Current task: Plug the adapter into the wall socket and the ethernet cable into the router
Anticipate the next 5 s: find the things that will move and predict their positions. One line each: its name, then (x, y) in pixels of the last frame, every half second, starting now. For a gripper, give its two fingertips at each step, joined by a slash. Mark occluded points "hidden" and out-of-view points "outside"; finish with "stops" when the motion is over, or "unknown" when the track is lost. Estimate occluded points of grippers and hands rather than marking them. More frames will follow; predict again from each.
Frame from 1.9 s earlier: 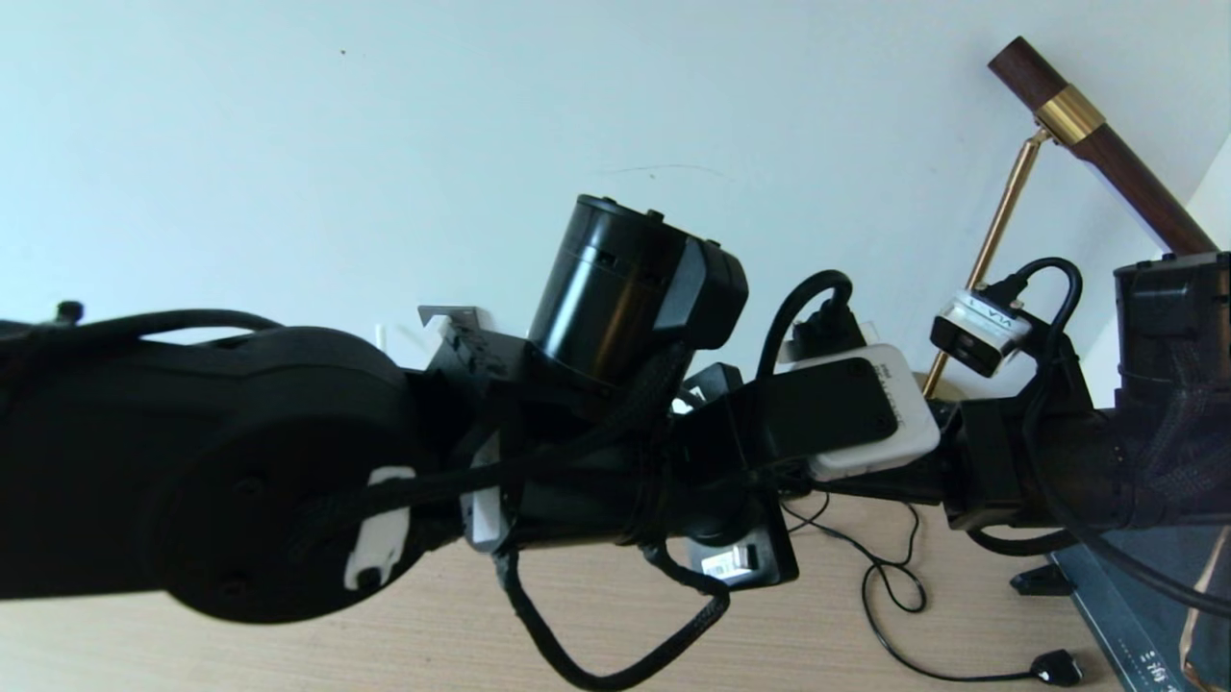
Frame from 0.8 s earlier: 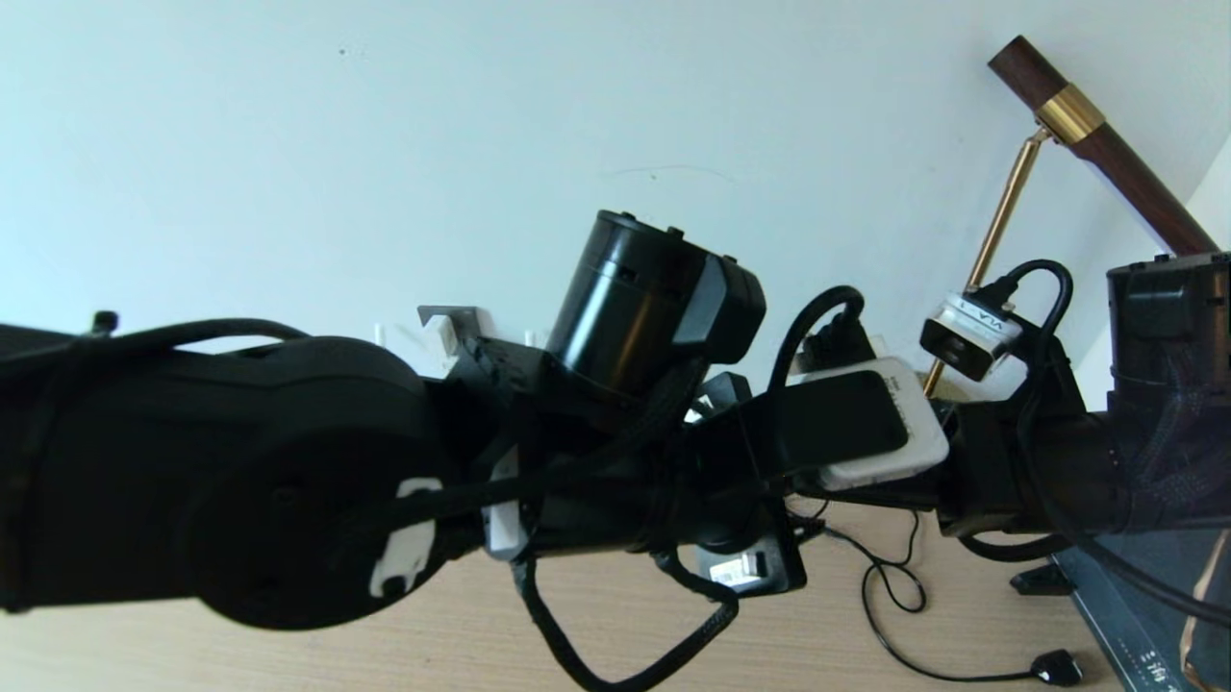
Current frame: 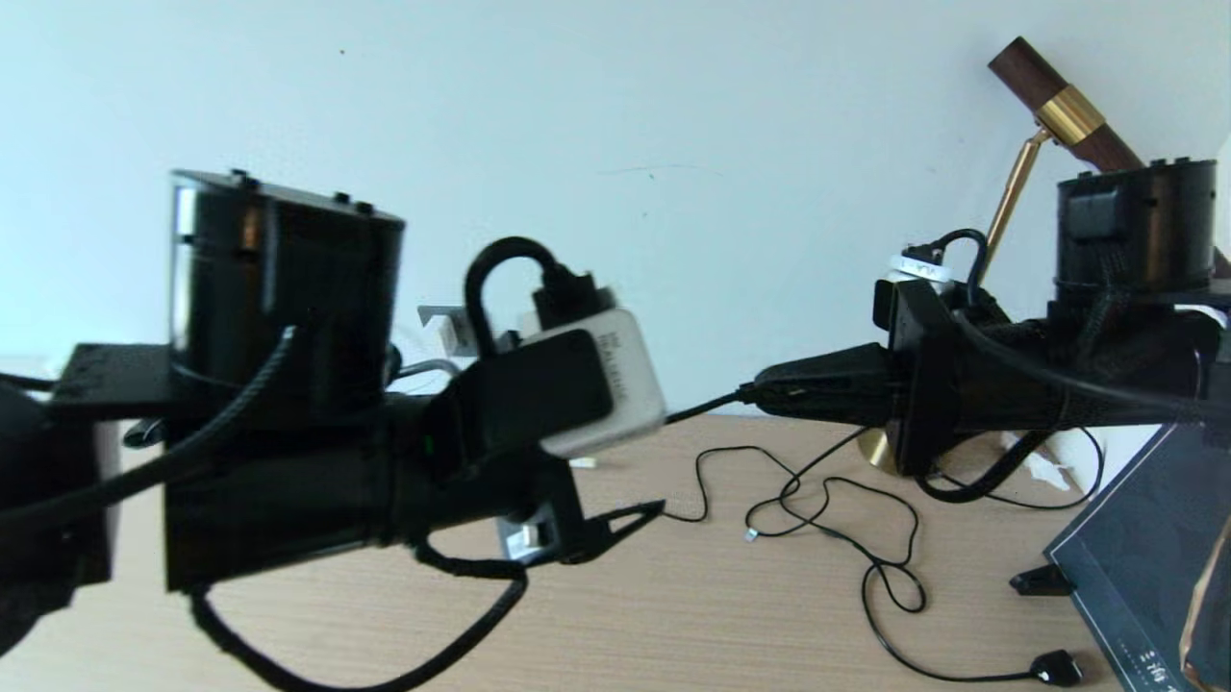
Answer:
black ethernet cable: (558, 452) (507, 433) (453, 428) (400, 430) (392, 431) (381, 457) (373, 478) (371, 486) (365, 497) (353, 498) (346, 500)
robot's left gripper: (607, 350)/(653, 481) (518, 271)/(591, 419) (480, 241)/(580, 414) (451, 280)/(559, 460) (462, 320)/(562, 505) (465, 320)/(564, 508) (465, 325)/(563, 512) (469, 323)/(566, 509) (488, 368)/(550, 492) (516, 430)/(521, 441) (515, 432)/(521, 443)
robot's right gripper: (763, 378)/(765, 389) (676, 364)/(678, 377) (595, 364)/(598, 377) (589, 345)/(592, 360) (587, 338)/(590, 354) (546, 373)/(550, 390) (536, 388)/(541, 406) (527, 401)/(532, 418) (518, 409)/(523, 427) stops

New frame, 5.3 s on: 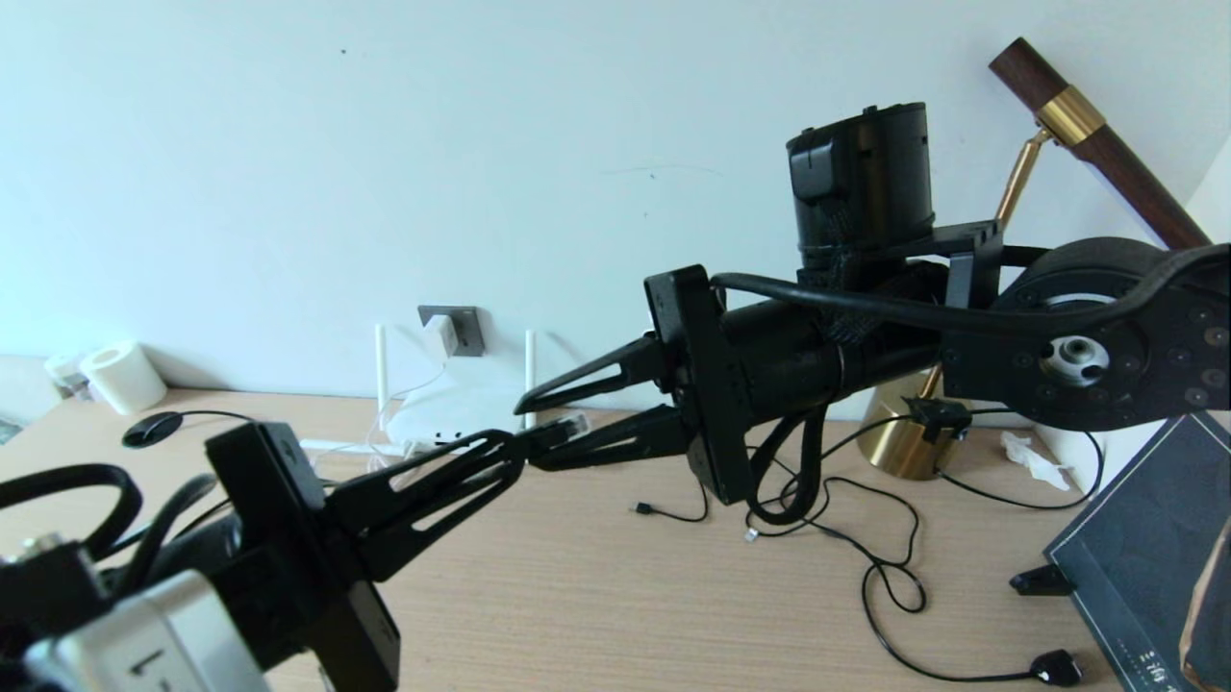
black ethernet cable: (346, 504) (337, 499) (281, 466) (260, 484) (264, 500) (264, 500) (267, 514) (267, 535) (275, 524) (239, 508) (223, 508)
robot's left gripper: (515, 439)/(520, 450) (508, 428)/(514, 440) (411, 351)/(419, 359) (359, 465)/(365, 468) (332, 503)/(339, 505) (322, 518)/(329, 521) (359, 506)/(366, 509) (401, 469)/(408, 471) (369, 417)/(375, 418) (325, 392)/(332, 392) (325, 403)/(332, 403)
robot's right gripper: (508, 406)/(520, 446) (504, 352)/(549, 494) (739, 295)/(781, 376) (1015, 550)/(1126, 537) outside outside outside outside outside outside outside

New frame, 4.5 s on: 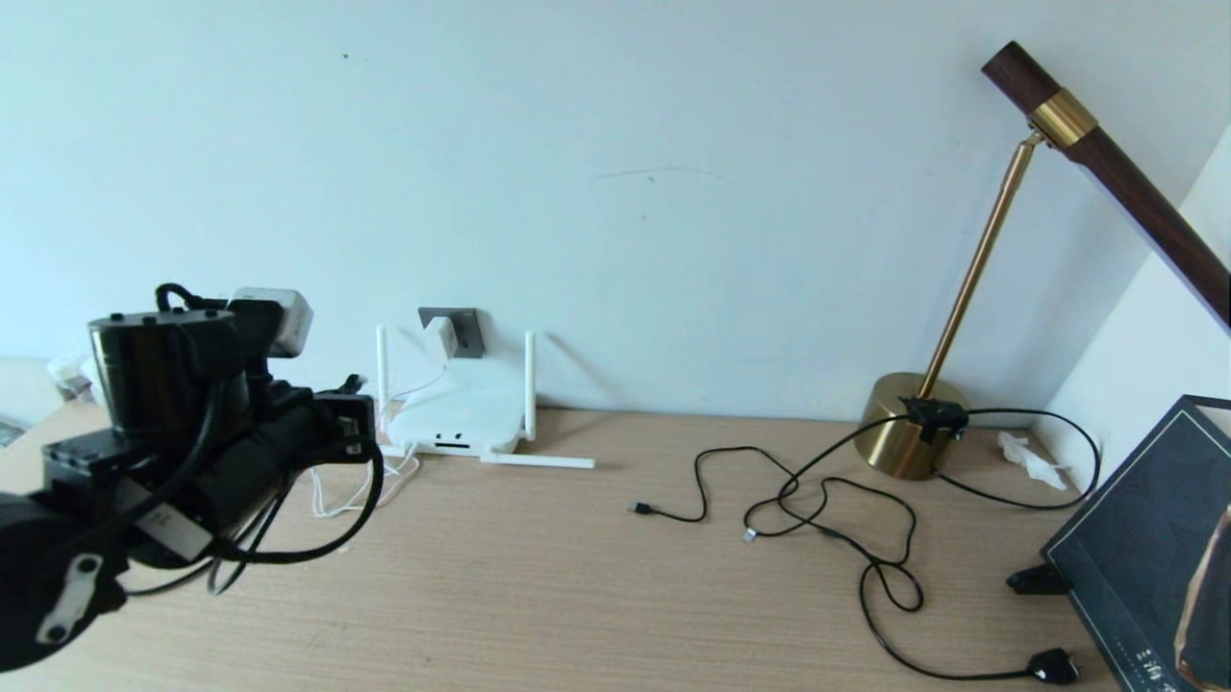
black ethernet cable: (240, 507) (224, 508) (208, 509) (209, 509) (231, 500) (255, 500) (272, 493) (287, 485) (247, 482) (228, 489) (217, 496)
robot's left gripper: (325, 393)/(332, 393) (329, 403)/(336, 404) (212, 392)/(221, 392) (217, 411)/(226, 412) (298, 394)/(306, 395) (342, 397)/(349, 398) (390, 389)/(397, 390) (390, 358)/(397, 358) (302, 376)/(309, 375) (274, 394)/(281, 393) (267, 425)/(274, 425)

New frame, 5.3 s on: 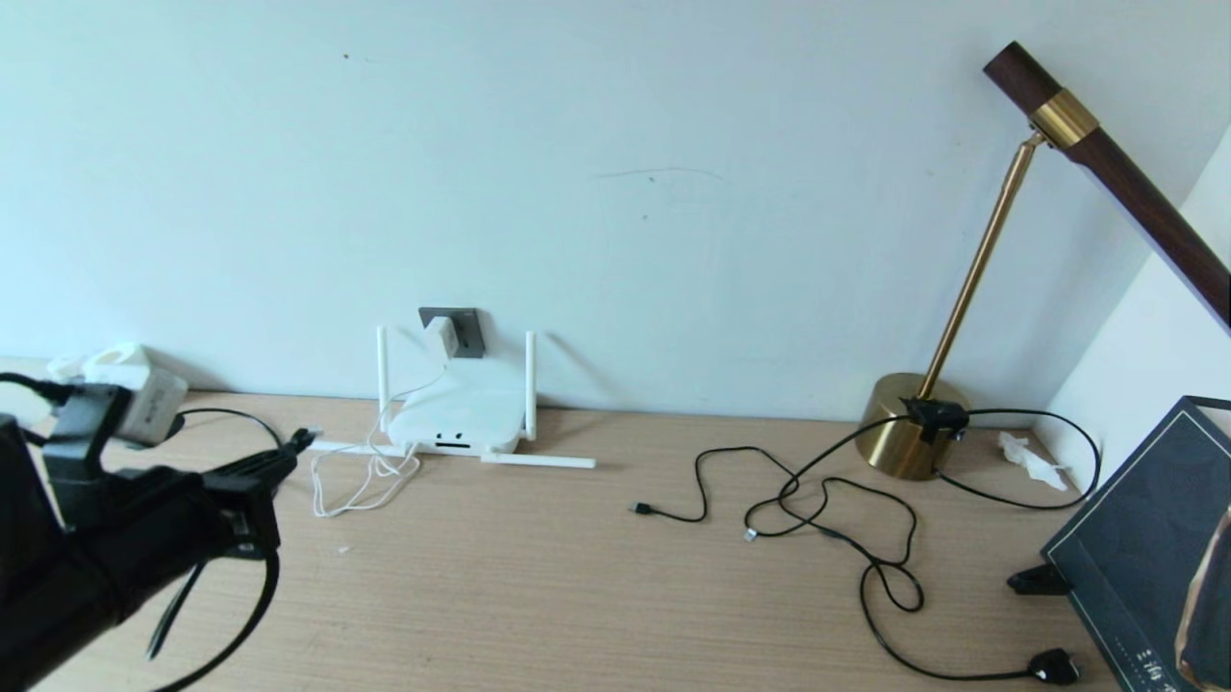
black ethernet cable: (219, 496) (245, 498) (246, 500) (242, 508) (231, 515) (237, 520) (244, 518) (248, 512) (245, 512) (235, 517) (225, 507)
robot's left gripper: (267, 456)/(274, 457) (270, 551)/(277, 552) (279, 586)/(286, 587) (306, 610)/(312, 609) (330, 555)/(336, 555) (380, 535)/(385, 535) (408, 511)/(413, 511) (414, 477)/(419, 477) (411, 442)/(416, 442) (375, 442)/(380, 443) (354, 448)/(360, 448)

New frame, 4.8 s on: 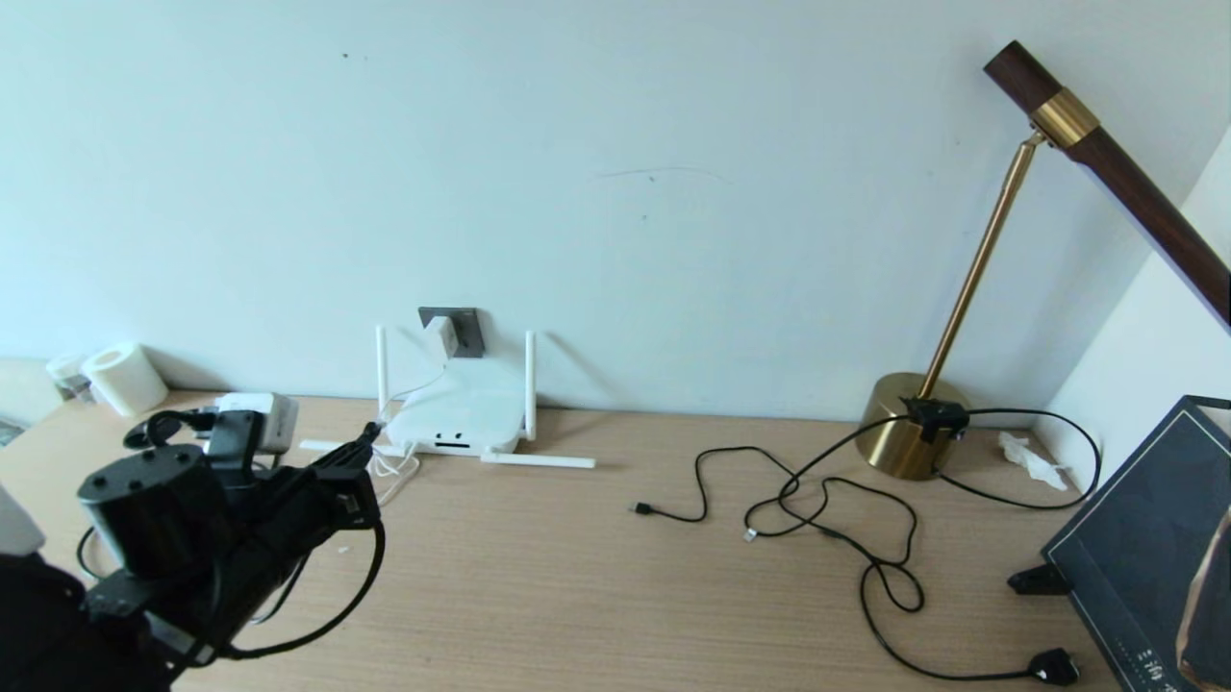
black ethernet cable: (231, 519) (216, 488) (202, 457) (207, 446) (218, 443) stops
robot's left gripper: (354, 449)/(360, 449) (359, 445)/(364, 445) (363, 432)/(369, 432) (371, 412)/(377, 412) (396, 406)/(400, 406) stops

